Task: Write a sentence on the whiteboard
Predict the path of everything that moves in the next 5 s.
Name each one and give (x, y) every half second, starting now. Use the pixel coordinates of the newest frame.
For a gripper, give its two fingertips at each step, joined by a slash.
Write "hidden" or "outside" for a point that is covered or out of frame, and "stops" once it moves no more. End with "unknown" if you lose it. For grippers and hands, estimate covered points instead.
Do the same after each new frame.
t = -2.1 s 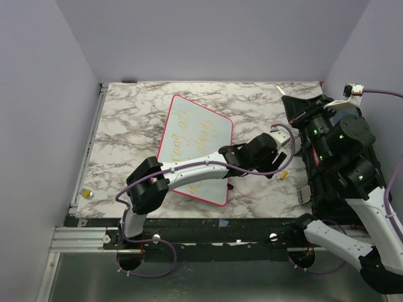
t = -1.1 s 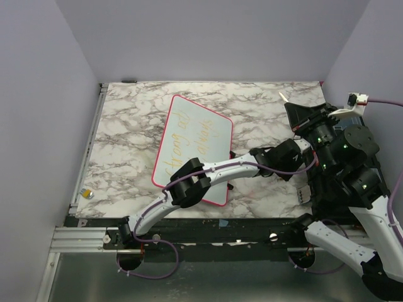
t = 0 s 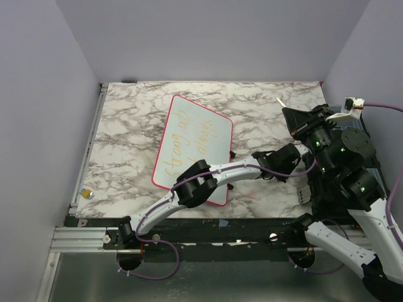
yellow marker cap: hidden hidden hidden (244, 132) (242, 118) (220, 121) (213, 132) (206, 141) (199, 145) stops
white marker: (286, 108) (286, 109) (287, 111) (288, 111) (267, 126) (254, 131) (244, 130) (222, 139) (219, 141) (216, 146) (215, 149)
robot's left gripper: (285, 175)/(286, 176) (276, 168)/(277, 169) (273, 145)/(274, 145) (243, 128)/(244, 128) (239, 114)/(240, 114) (217, 119)/(217, 118) (211, 129)/(211, 128) (203, 140)/(203, 139) (196, 144)/(196, 143) stops
robot's right gripper: (285, 108)/(286, 108) (285, 109)/(286, 109) (287, 109)/(288, 110) (289, 111)/(290, 111) (267, 125)/(268, 125) (254, 131)/(255, 130) (245, 131)/(246, 131) (216, 142)/(217, 141) (218, 139)/(219, 139) (215, 146)/(216, 145) (214, 149)/(215, 149)

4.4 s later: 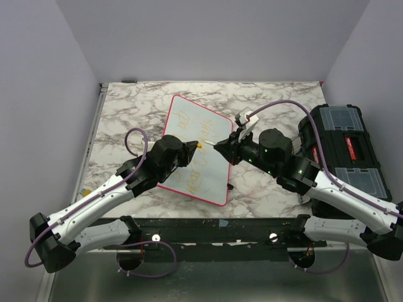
white marker: (217, 145) (215, 148) (214, 151) (212, 154) (213, 152) (211, 153) (210, 153) (210, 152) stops
robot's right gripper: (216, 144)/(217, 144) (214, 149)/(215, 148) (213, 151)/(214, 151) (211, 153)/(212, 152) (213, 152)/(214, 151) (211, 152)/(212, 151) (209, 153)/(210, 152) (209, 152)/(210, 151) stops

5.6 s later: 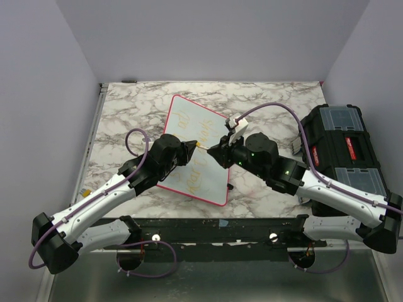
yellow marker cap: (198, 144) (198, 143) (197, 143) (197, 143) (199, 141) (199, 137) (199, 135) (196, 133) (191, 128) (191, 122) (205, 120)
white marker: (210, 150) (210, 150) (210, 149) (208, 149) (208, 147) (208, 144) (208, 142) (205, 139) (200, 134) (201, 129) (212, 128)
robot's left gripper: (195, 144)/(195, 142) (194, 143)/(194, 142) (194, 143)/(194, 141) (194, 143)/(194, 142) (197, 141)/(197, 140) (198, 137)/(198, 136) (197, 136)/(197, 135) (195, 134)/(194, 133) (190, 130)/(190, 128) (196, 127)/(195, 124) (202, 139)/(198, 118)
robot's right gripper: (209, 149)/(210, 148) (209, 149)/(210, 148) (209, 148)/(210, 148) (207, 147)/(208, 146) (206, 143)/(208, 143) (205, 141)/(206, 141) (203, 141)/(204, 140) (200, 138)/(201, 137) (197, 132)/(198, 132) (200, 129)/(201, 128) (212, 127)/(213, 127)

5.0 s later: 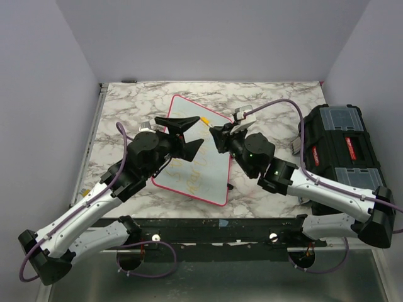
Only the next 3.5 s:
yellow marker cap: (205, 120) (231, 126) (249, 136) (251, 153) (254, 184) (259, 184) stops
white marker: (212, 128) (236, 134) (252, 143) (255, 157) (254, 176) (259, 176) stops
robot's left gripper: (202, 139)/(198, 118) (171, 140)/(174, 123) (118, 141)/(134, 135) (112, 154)/(137, 151) (111, 156)/(137, 154) (111, 157)/(138, 155) (109, 158)/(135, 156) (106, 159)/(132, 155)
robot's right gripper: (212, 127)/(213, 127) (236, 133)/(237, 133) (253, 142)/(254, 142) (254, 152)/(255, 152) (250, 153)/(260, 155) (246, 148)/(267, 152) (244, 140)/(263, 139) (251, 160)/(267, 159)

